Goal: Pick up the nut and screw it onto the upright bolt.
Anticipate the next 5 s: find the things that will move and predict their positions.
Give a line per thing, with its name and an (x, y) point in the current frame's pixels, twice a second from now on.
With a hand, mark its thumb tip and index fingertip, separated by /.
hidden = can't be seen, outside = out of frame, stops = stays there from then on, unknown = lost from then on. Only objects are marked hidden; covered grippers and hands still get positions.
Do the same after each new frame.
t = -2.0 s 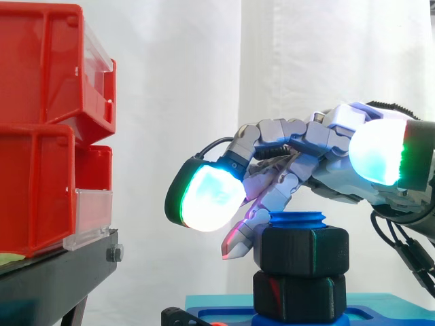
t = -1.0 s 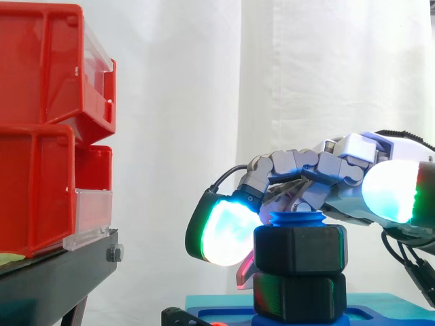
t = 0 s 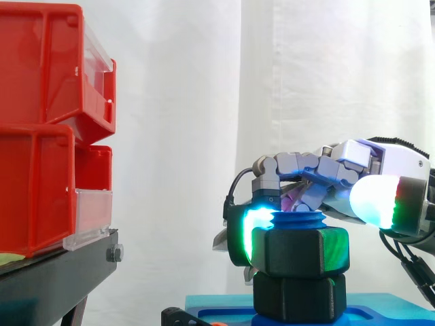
robot hand with glowing fingertips: (352, 198)/(260, 265) (350, 186)/(248, 244) (349, 159)/(212, 203) (350, 164)/(194, 221) (353, 173)/(192, 234) (364, 204)/(209, 261) (359, 205)/(227, 264) (355, 206)/(244, 266) (346, 187)/(240, 242) (344, 173)/(223, 227) (349, 172)/(207, 229)

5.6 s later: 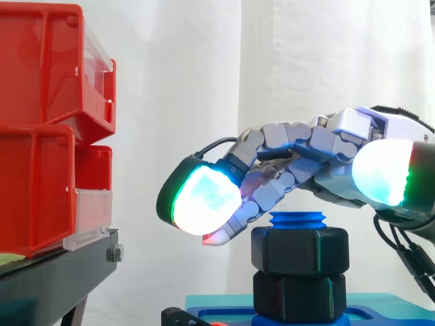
robot hand with glowing fingertips: (354, 170)/(188, 231) (356, 176)/(193, 237) (360, 186)/(202, 250) (369, 206)/(210, 263) (366, 200)/(214, 252) (362, 193)/(218, 241) (359, 187)/(222, 230) (352, 157)/(206, 221) (345, 128)/(190, 213) (343, 141)/(191, 239) (340, 165)/(203, 267)

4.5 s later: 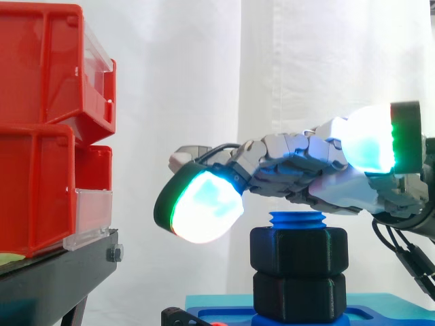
robot hand with glowing fingertips: (343, 141)/(191, 239) (340, 165)/(203, 267) (337, 167)/(217, 270) (336, 165)/(229, 269) (338, 172)/(235, 274) (344, 187)/(242, 282) (349, 199)/(250, 289) (349, 197)/(262, 291) (347, 192)/(261, 285) (349, 169)/(230, 255) (358, 143)/(224, 229)

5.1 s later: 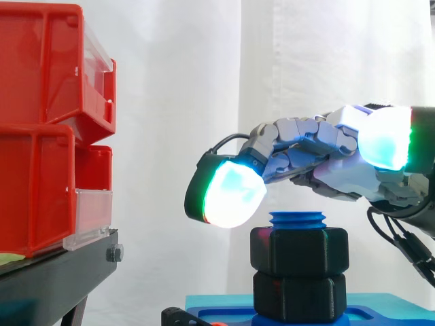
robot hand with glowing fingertips: (360, 138)/(222, 224) (361, 157)/(224, 239) (364, 178)/(224, 252) (364, 203)/(225, 271) (360, 221)/(232, 290) (359, 221)/(240, 293) (359, 212)/(243, 283) (362, 166)/(246, 232) (364, 121)/(249, 181) (386, 114)/(282, 169) (427, 23)/(361, 61)

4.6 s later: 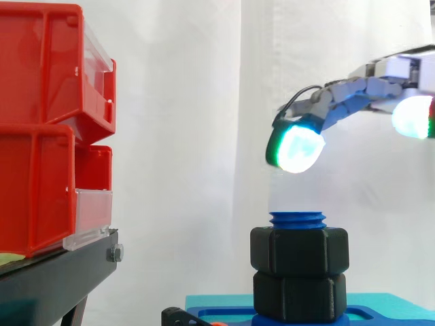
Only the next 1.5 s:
robot hand with glowing fingertips: (394, 117)/(292, 170) (434, 0)/(378, 34) (434, 71)/(406, 118) (434, 143)/(434, 202)

